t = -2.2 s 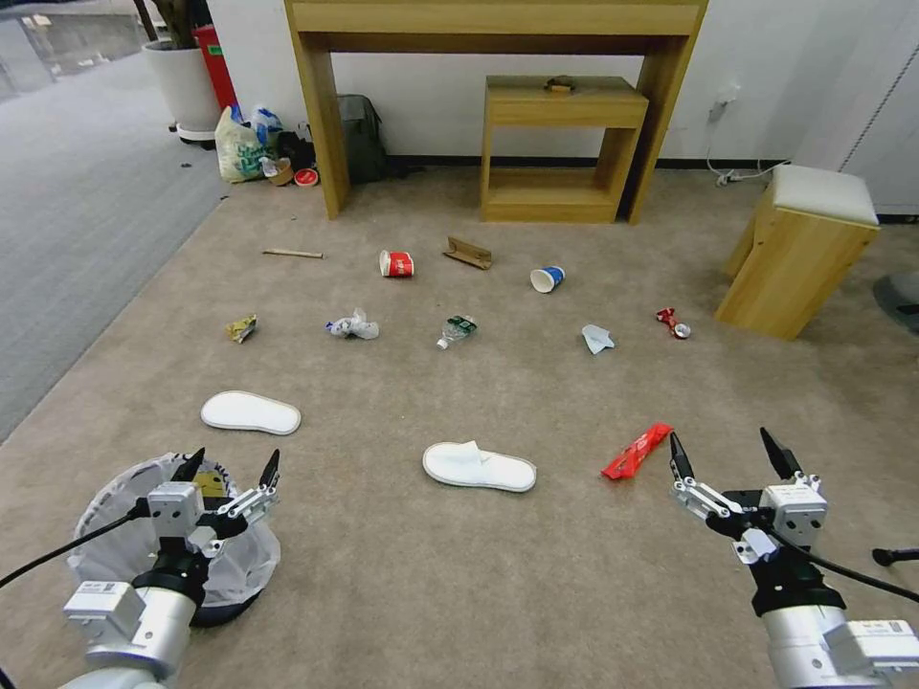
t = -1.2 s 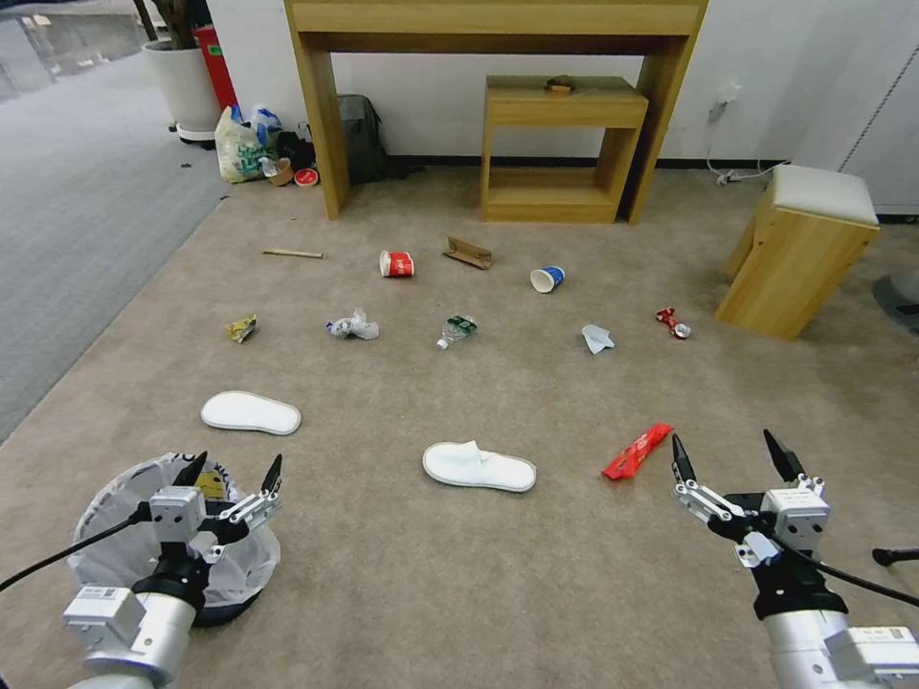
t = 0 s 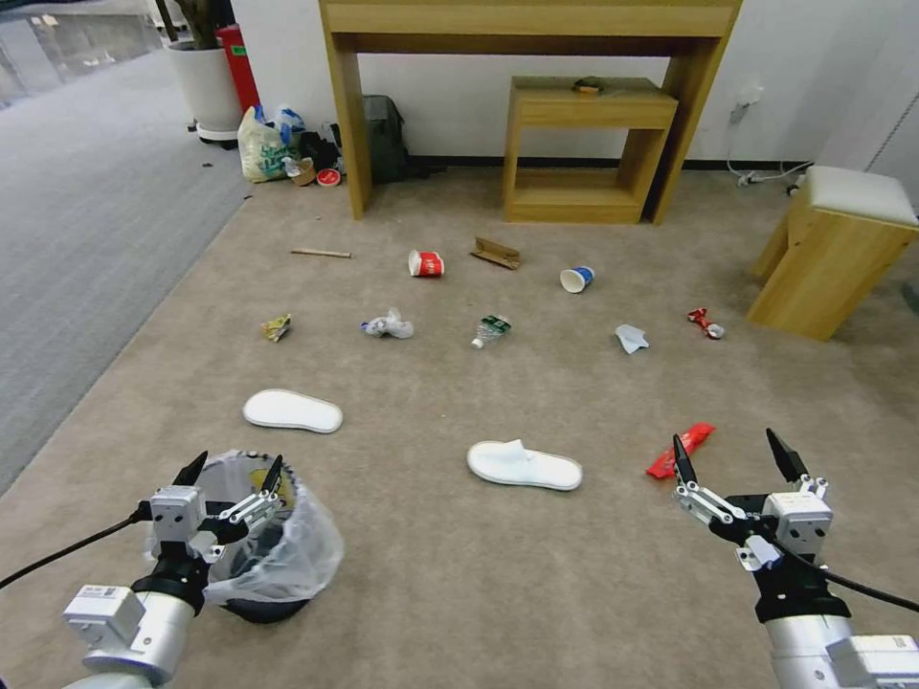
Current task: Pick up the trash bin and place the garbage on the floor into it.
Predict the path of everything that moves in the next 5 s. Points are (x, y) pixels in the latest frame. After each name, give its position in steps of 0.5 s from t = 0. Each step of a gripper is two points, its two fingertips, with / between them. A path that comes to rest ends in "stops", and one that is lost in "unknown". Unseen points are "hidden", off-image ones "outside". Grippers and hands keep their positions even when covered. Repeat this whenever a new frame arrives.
trash bin with plastic liner: (246, 537) (254, 537) (258, 537) (258, 537) (258, 537) (258, 537) (259, 537) (261, 537) (261, 533) (261, 523) (276, 511)
robot's left gripper: (208, 461)/(283, 463) (178, 456)/(250, 461) (162, 489)/(227, 492) (148, 504)/(209, 507) (152, 522)/(212, 524) (155, 525)/(214, 527) (170, 526)/(208, 527) (194, 528)/(199, 528) (196, 527)/(197, 527) (193, 499)/(193, 499) (198, 509)/(198, 509)
robot's right gripper: (769, 434)/(676, 440) (779, 441)/(686, 441) (767, 449)/(681, 443) (766, 455)/(684, 444) (765, 461)/(685, 448) (769, 464)/(689, 449) (772, 464)/(691, 448) (778, 464)/(696, 447) (779, 463)/(698, 445) (774, 460)/(695, 442) (765, 445)/(685, 433)

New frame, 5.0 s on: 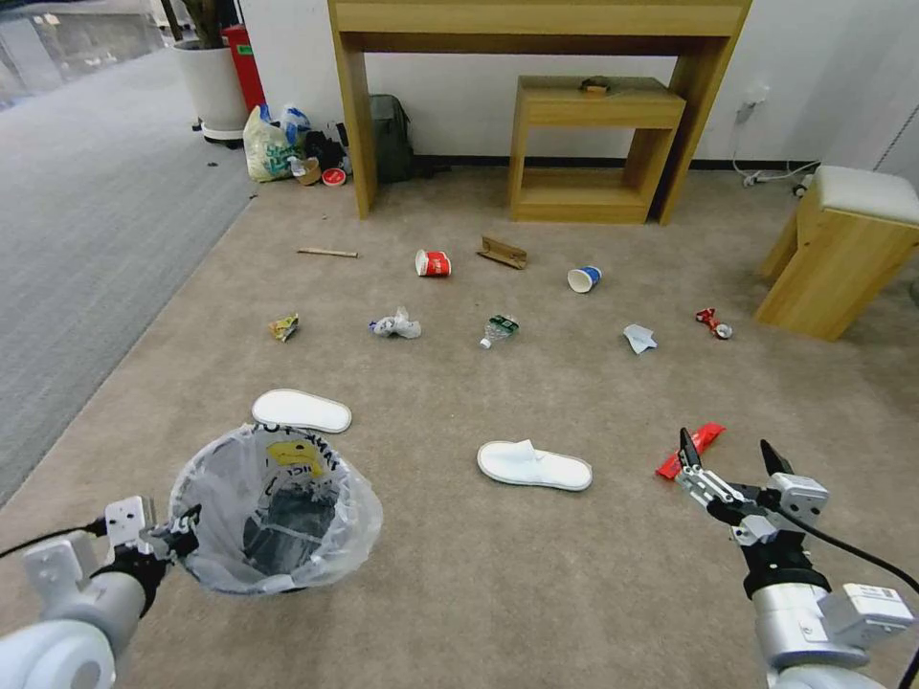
trash bin with plastic liner: (276, 511) (332, 511) (331, 516) (331, 521) (330, 525) (333, 528) (333, 528) (334, 527) (325, 530) stops
white slipper: (534, 467) (534, 467) (535, 474) (536, 482) (537, 489) (541, 519) (545, 543) (546, 547) stops
white slipper: (302, 412) (302, 412) (300, 418) (298, 423) (296, 429) (287, 453) (283, 471) stops
robot's left gripper: (198, 509)/(198, 509) (257, 512)/(257, 512) (262, 516)/(262, 516) (254, 520)/(255, 520) (256, 521)/(256, 521) (257, 523)/(257, 523) (257, 524)/(257, 524) (260, 519)/(261, 519) (250, 528)/(250, 528) stops
robot's right gripper: (765, 445)/(685, 433) (744, 439)/(664, 434) (735, 435)/(656, 433) (732, 439)/(653, 437) (734, 441)/(656, 439) (732, 442)/(654, 440) (715, 447)/(641, 450) (669, 463)/(614, 485) (607, 524)/(577, 563) (558, 514)/(535, 555) (546, 530)/(530, 557)

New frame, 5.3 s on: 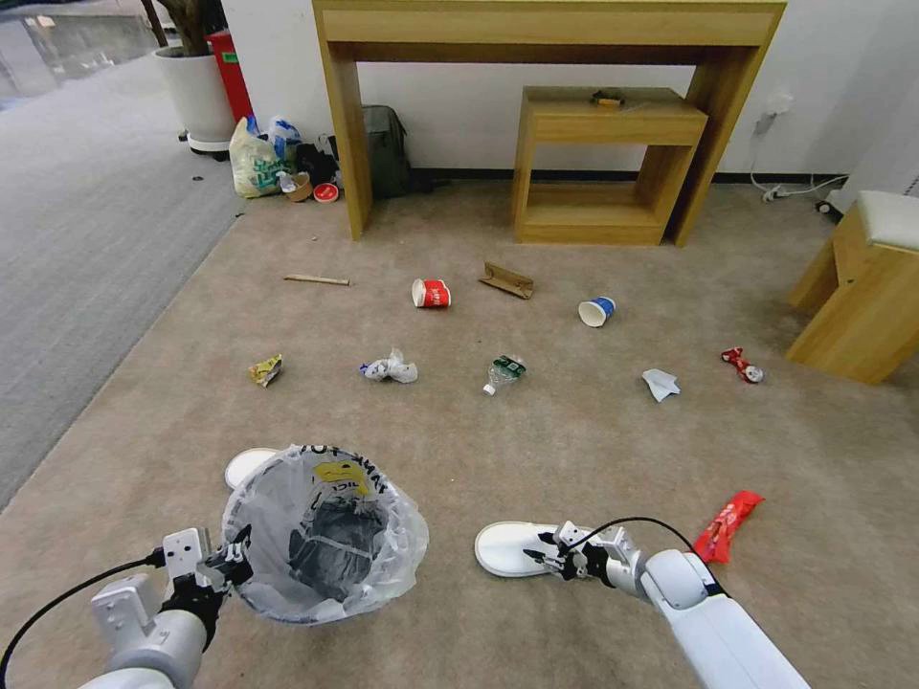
trash bin with plastic liner: (324, 534) (324, 527) (322, 520) (320, 512) (335, 514) (350, 515) (359, 518) stops
white slipper: (540, 551) (553, 510) (570, 456) (587, 402) (480, 415) (372, 428) (317, 444) (310, 455) (324, 454) (338, 448) (331, 458)
robot's left gripper: (249, 531)/(249, 531) (253, 527)/(253, 527) (252, 526)/(252, 526) (247, 508)/(247, 507) (265, 507)/(265, 507) (280, 507)/(280, 507) (289, 510)/(289, 510) (296, 507)/(296, 507) (296, 502)/(296, 502) stops
robot's right gripper: (537, 539)/(528, 553) (535, 546)/(535, 546) (560, 504)/(560, 504) (567, 395)/(567, 395) (436, 415)/(436, 415) (368, 421)/(368, 421) (308, 437)/(308, 437) (301, 445)/(298, 448) (323, 443)/(304, 462) (347, 423)/(304, 465) (326, 428)/(279, 477)

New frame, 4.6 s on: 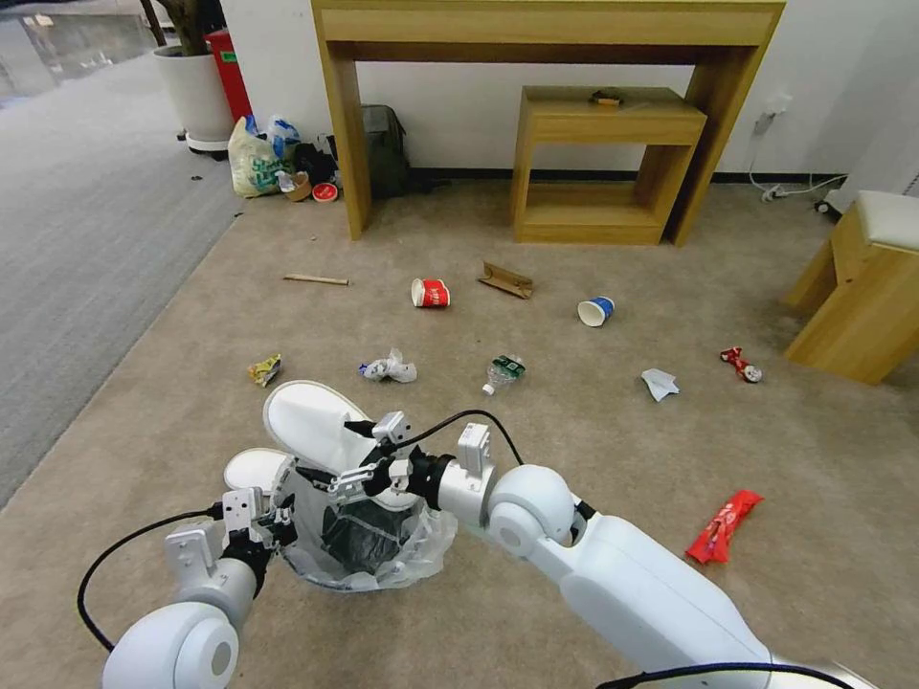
trash bin with plastic liner: (363, 512) (363, 512) (362, 510) (356, 508) (344, 510) (338, 513) (333, 516) stops
white slipper: (342, 445) (329, 461) (324, 461) (345, 507) (335, 522) (328, 526) (323, 529) stops
white slipper: (283, 474) (283, 474) (283, 474) (283, 474) (283, 474) (287, 474) (292, 474) hidden (360, 472) (396, 472) (444, 472)
robot's left gripper: (292, 500)/(292, 500) (295, 499)/(295, 499) (295, 498)/(295, 498) (288, 499)/(288, 499) (276, 505)/(276, 504) (267, 509)/(267, 509) (259, 511)/(260, 511) stops
robot's right gripper: (347, 425)/(302, 470) (326, 429)/(280, 478) (332, 444)/(286, 492) (372, 475)/(327, 523) (428, 432)/(382, 477) (529, 396)/(477, 426) (547, 393)/(491, 419) (546, 399)/(490, 425) (539, 402)/(484, 430) stops

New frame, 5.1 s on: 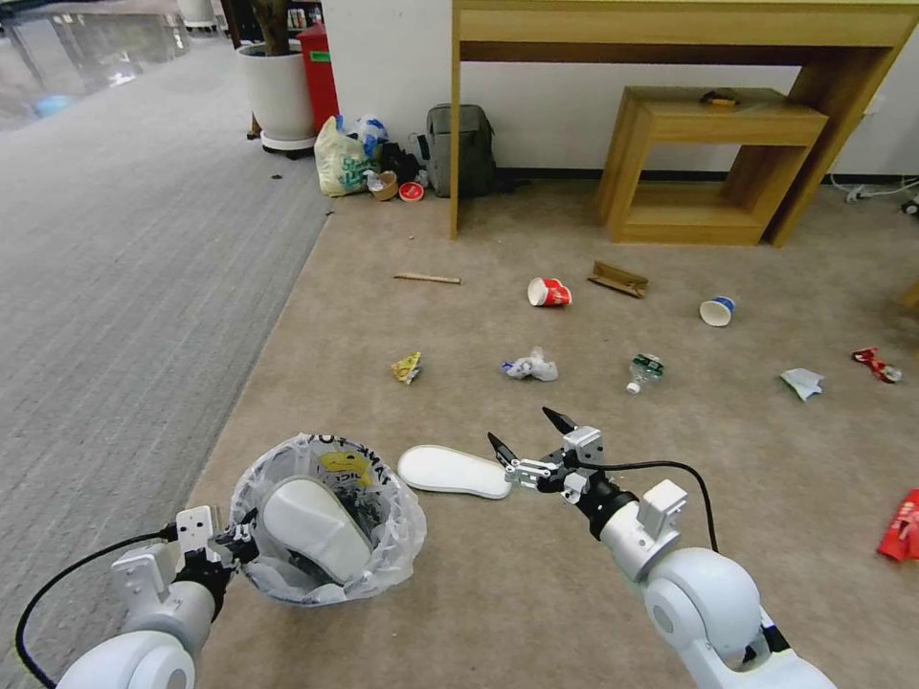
robot's right gripper: (546, 411)/(491, 437) (586, 425)/(540, 452) (534, 447)/(508, 485) (504, 459)/(479, 496) (500, 467)/(477, 505) (501, 468)/(479, 505) (501, 461)/(477, 496) (493, 468)/(468, 504) (494, 472)/(469, 507) (501, 465)/(475, 498) (499, 467)/(477, 494)

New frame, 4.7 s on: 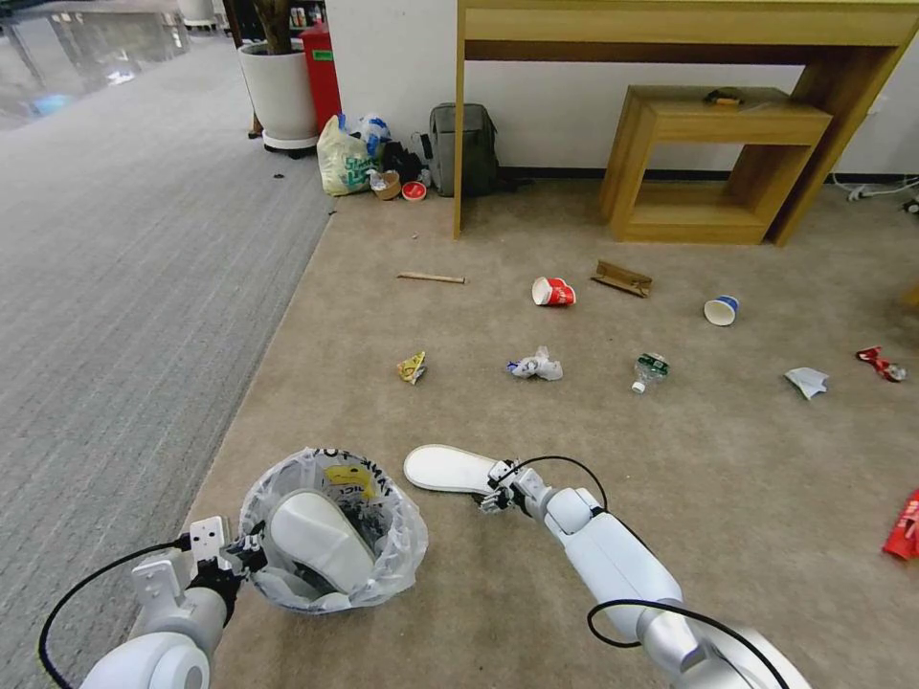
trash bin with plastic liner: (333, 531) (333, 530) (333, 530) (338, 524) (345, 522) (352, 522) (353, 522) (353, 519) (354, 522) (355, 533) (359, 541)
white slipper: (323, 541) (323, 541) (323, 540) (327, 535) (334, 533) (340, 535) (342, 535) (341, 533) (340, 535) (339, 543) (344, 550)
white slipper: (459, 472) (458, 469) (459, 464) (468, 396) (381, 364) (296, 420) (315, 478) (356, 523) (368, 551) (367, 562) (371, 570)
robot's left gripper: (262, 527)/(262, 527) (263, 525)/(263, 525) (263, 524)/(263, 524) (266, 517)/(266, 517) (275, 510)/(275, 510) (286, 514)/(286, 514) (285, 513)/(285, 513) (287, 510)/(287, 510) (283, 513)/(283, 513) (282, 526)/(282, 526) (290, 532)/(290, 532)
robot's right gripper: (502, 463)/(475, 496) (495, 471)/(478, 489) (494, 473)/(490, 476) (509, 430)/(508, 431) (454, 351)/(453, 352) (323, 451)/(322, 452) (348, 494)/(343, 499) (384, 482)/(354, 514) (450, 405)/(399, 440) (572, 398)/(516, 416) (633, 408)/(571, 423)

